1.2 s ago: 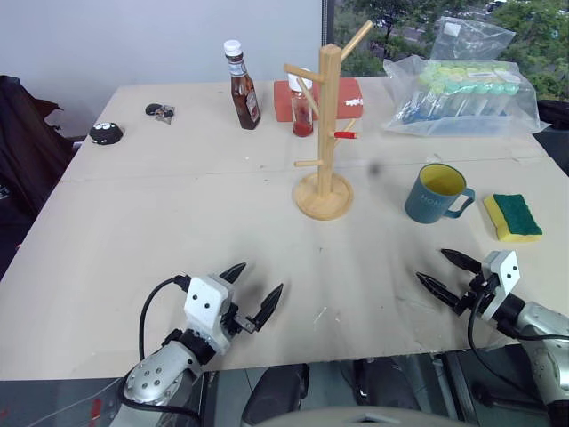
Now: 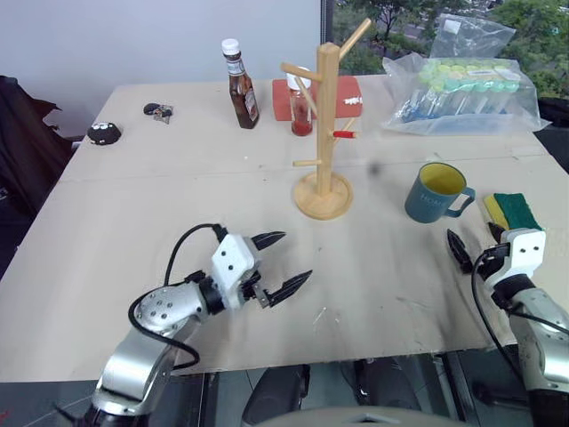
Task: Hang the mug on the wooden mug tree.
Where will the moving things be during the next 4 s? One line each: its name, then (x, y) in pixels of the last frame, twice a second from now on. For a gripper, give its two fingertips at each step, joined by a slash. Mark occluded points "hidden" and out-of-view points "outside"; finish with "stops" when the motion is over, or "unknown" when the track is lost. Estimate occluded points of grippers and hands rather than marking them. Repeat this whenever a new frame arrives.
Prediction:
teal mug with yellow interior: (437, 193) (437, 193) (439, 195) (420, 185) (386, 168) (354, 159) (347, 167) (339, 168) (339, 168)
left gripper: (286, 233)/(313, 270) (321, 215)/(347, 257) (328, 210)/(356, 250) (300, 192)/(335, 227) (268, 178)/(309, 207) (260, 178)/(302, 205) (264, 181)/(305, 208) (263, 191)/(304, 217) (264, 213)/(300, 237)
right gripper: (447, 229)/(489, 222) (448, 209)/(488, 205) (453, 202)/(473, 199) (438, 180)/(444, 173) (406, 153)/(408, 144) (375, 143)/(376, 135) (365, 149)/(369, 136) (372, 156)/(389, 133) (407, 181)/(437, 157)

